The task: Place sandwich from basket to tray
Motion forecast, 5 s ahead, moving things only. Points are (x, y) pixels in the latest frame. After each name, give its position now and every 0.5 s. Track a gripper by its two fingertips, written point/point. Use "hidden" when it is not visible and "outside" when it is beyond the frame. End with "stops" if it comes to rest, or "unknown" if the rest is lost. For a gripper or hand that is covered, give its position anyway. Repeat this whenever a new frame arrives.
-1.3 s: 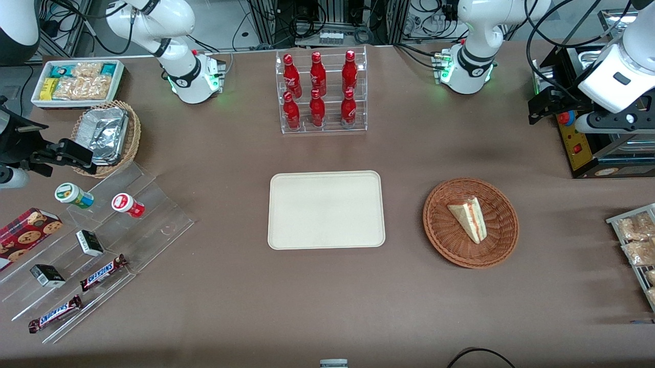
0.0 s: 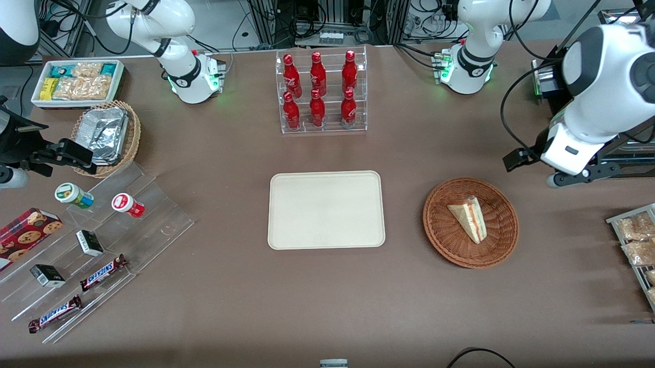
triangular wrapped sandwich: (469, 218) (469, 218) (469, 218) (469, 218) (469, 218) (469, 218) (469, 218) (470, 219) (475, 217) (443, 213) (398, 201)
gripper: (509, 168)/(543, 161) (484, 190)/(513, 178) (467, 198)/(495, 188) (459, 203)/(485, 193) (456, 206)/(482, 196) (457, 212)/(482, 202) (462, 211)/(473, 206) (468, 209)/(474, 207) (475, 205)/(479, 203) (436, 196)/(441, 195) (397, 183)/(402, 183)

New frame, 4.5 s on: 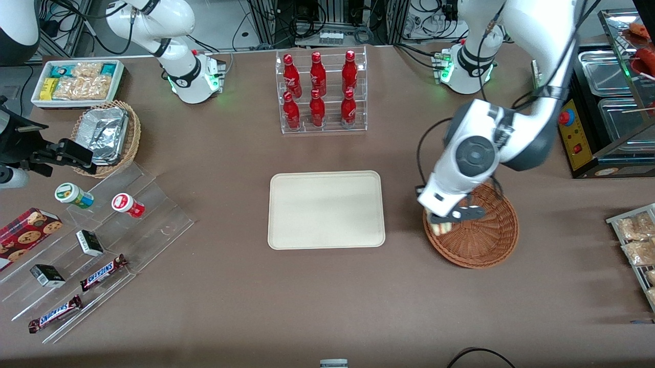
triangular wrapped sandwich: (441, 213) (395, 200) (377, 203) (359, 206) (351, 208) stops
gripper: (433, 195)/(439, 195) (394, 183)/(399, 183) (365, 185)/(370, 186) (358, 194)/(363, 195) (353, 196)/(358, 196) (349, 198)/(358, 199) (338, 196)/(365, 199) (341, 192)/(369, 194) (359, 194)/(390, 194) (398, 204)/(434, 200) (449, 204)/(486, 207)

